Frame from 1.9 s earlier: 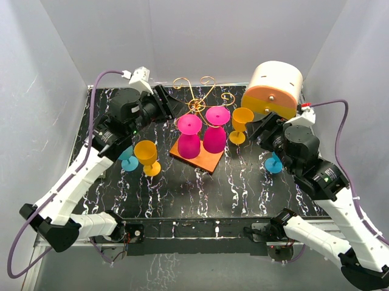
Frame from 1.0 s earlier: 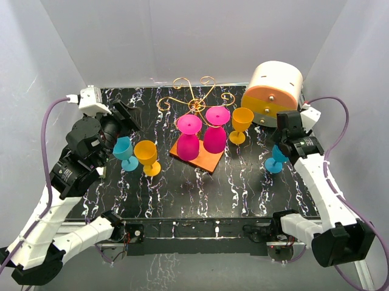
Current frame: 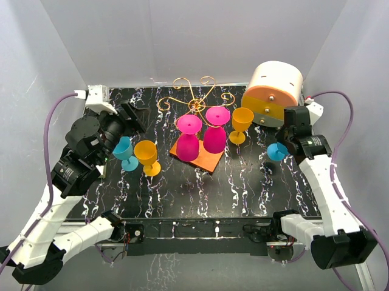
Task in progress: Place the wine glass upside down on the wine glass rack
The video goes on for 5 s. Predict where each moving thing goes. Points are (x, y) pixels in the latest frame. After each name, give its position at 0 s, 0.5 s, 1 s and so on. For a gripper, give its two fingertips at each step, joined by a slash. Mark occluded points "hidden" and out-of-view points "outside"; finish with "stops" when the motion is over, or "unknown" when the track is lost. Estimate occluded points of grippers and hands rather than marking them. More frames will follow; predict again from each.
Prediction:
blue plastic wine glass: (283, 145) (284, 135) (294, 123) (289, 114) (285, 108) (283, 107) (280, 106) (278, 106) (271, 102) (256, 113) (238, 129)
robot's left gripper: (132, 109)/(149, 108) (163, 104)/(179, 115) (195, 102)/(201, 112) (236, 113)/(239, 114) (256, 108)/(262, 106) (262, 98)/(266, 94) (266, 95)/(267, 93) (265, 91)/(266, 91) (262, 83)/(263, 83) (257, 95)/(258, 96) (238, 123)/(238, 125)
robot's right gripper: (283, 135)/(284, 136) (290, 129)/(290, 129) (301, 121)/(302, 122) (301, 111)/(301, 111) (294, 113)/(294, 113) (291, 115)/(292, 115) (285, 117)/(286, 117) (284, 119)/(285, 119) (285, 123)/(295, 124) (296, 126)/(309, 127) (258, 116)/(266, 115)

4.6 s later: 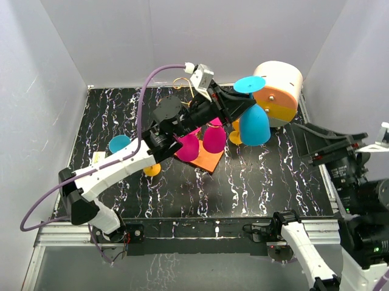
blue plastic wine glass: (253, 115) (235, 132) (225, 143) (226, 149) (229, 151) (238, 145) (251, 138) (252, 127) (246, 107) (230, 98) (221, 100)
robot's left gripper: (254, 99)/(255, 100) (235, 126)/(236, 128) (229, 133)/(229, 136) (233, 143)/(233, 145) (236, 143)/(236, 145) (235, 140)/(237, 146) (225, 132)/(231, 147) (205, 121)/(217, 137) (163, 112)/(182, 128) (158, 113)/(178, 128) (158, 113)/(179, 128)
robot's right gripper: (293, 122)/(305, 122) (254, 118)/(261, 116) (243, 119)/(246, 121) (238, 126)/(239, 128) (238, 130)/(238, 131) (239, 131)/(239, 131) (250, 123)/(251, 124) (255, 114)/(256, 115) (250, 89)/(250, 90) (236, 80)/(236, 81) (225, 84)/(226, 84)

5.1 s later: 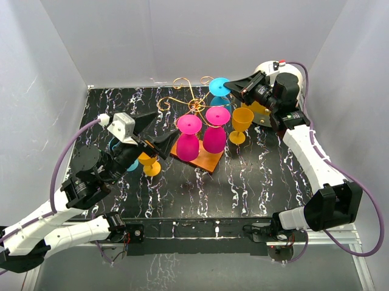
blue plastic wine glass: (220, 100) (219, 103) (223, 106) (230, 108) (231, 107) (228, 104) (228, 106) (223, 107) stops
robot's left gripper: (159, 113)/(179, 128) (159, 113)/(179, 128) (160, 113)/(181, 127) (161, 113)/(181, 127) (159, 113)/(180, 127) (159, 113)/(180, 127) (159, 113)/(180, 127) (158, 113)/(179, 128) (158, 114)/(179, 128) (160, 112)/(184, 125) (169, 117)/(191, 131)
robot's right gripper: (225, 84)/(225, 85) (224, 87)/(224, 88) (228, 88)/(229, 88) (233, 89)/(234, 90) (234, 88)/(234, 89) (229, 86)/(229, 87) (224, 82)/(226, 84) (223, 78)/(227, 83) (233, 71)/(243, 79) (254, 109)/(266, 116) (250, 120)/(257, 124)

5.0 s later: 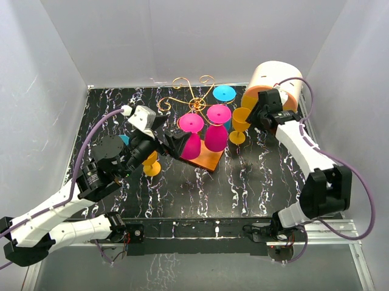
yellow plastic wine glass: (241, 124) (241, 125) (252, 125) (264, 123) (272, 115) (279, 98) (271, 97) (261, 98) (256, 99) (240, 111) (235, 141)
robot's left gripper: (169, 117)/(191, 131) (168, 117)/(190, 131) (174, 118)/(195, 134) (188, 117)/(206, 134) (211, 113)/(226, 121) (238, 110)/(249, 105) (250, 94)/(253, 87) (248, 83)/(248, 78) (245, 76)/(245, 76) (232, 87)/(232, 87) (241, 127)/(241, 128)
robot's right gripper: (250, 120)/(256, 124) (253, 119)/(254, 119) (259, 118)/(259, 118) (282, 126)/(283, 127) (292, 123)/(292, 124) (304, 107)/(305, 108) (297, 105)/(297, 105) (283, 109)/(284, 108) (278, 111)/(279, 110) (300, 117)/(306, 118) (265, 100)/(272, 104)

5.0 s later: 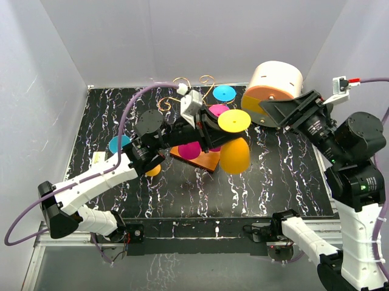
yellow plastic wine glass: (235, 143) (234, 144) (236, 144) (237, 146) (236, 150) (234, 153) (232, 151) (213, 161) (176, 158) (149, 136) (161, 124)
robot's left gripper: (241, 131)/(241, 132) (242, 138)/(242, 139) (245, 140)/(245, 141) (240, 141)/(241, 152) (220, 144)/(226, 149) (228, 143)/(230, 143) (233, 148)/(233, 148) (220, 154)/(220, 154) (178, 149)/(178, 149) (151, 125)/(151, 125) (165, 110)/(165, 110)
robot's right gripper: (262, 102)/(268, 106) (249, 121)/(253, 125) (242, 132)/(243, 134) (241, 139)/(242, 139) (239, 147)/(239, 147) (236, 152)/(236, 152) (235, 149)/(235, 149) (234, 141)/(238, 144) (236, 132)/(241, 135) (238, 130)/(243, 134) (239, 132)/(245, 135)

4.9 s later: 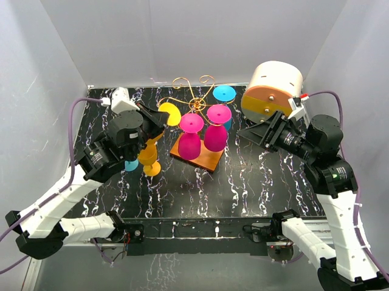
yellow plastic wine glass: (160, 124) (166, 122) (172, 118) (167, 112) (163, 109) (162, 112) (163, 118) (167, 121) (172, 120) (170, 121) (167, 120)
robot's left gripper: (166, 113)/(166, 113) (171, 108)/(171, 108) (174, 103)/(174, 103) (168, 97)/(168, 97) (163, 94)/(163, 94) (160, 96)/(160, 96) (163, 103)/(163, 103) (164, 108)/(165, 104) (160, 117)/(163, 112) (146, 127)/(155, 119) (142, 151)/(151, 147)
robot's right gripper: (239, 131)/(245, 135) (240, 132)/(245, 136) (240, 131)/(246, 135) (239, 132)/(246, 136) (239, 132)/(245, 136) (239, 132)/(245, 136) (238, 132)/(244, 137) (238, 132)/(244, 137) (237, 133)/(243, 138) (237, 131)/(243, 135) (237, 122)/(243, 127)

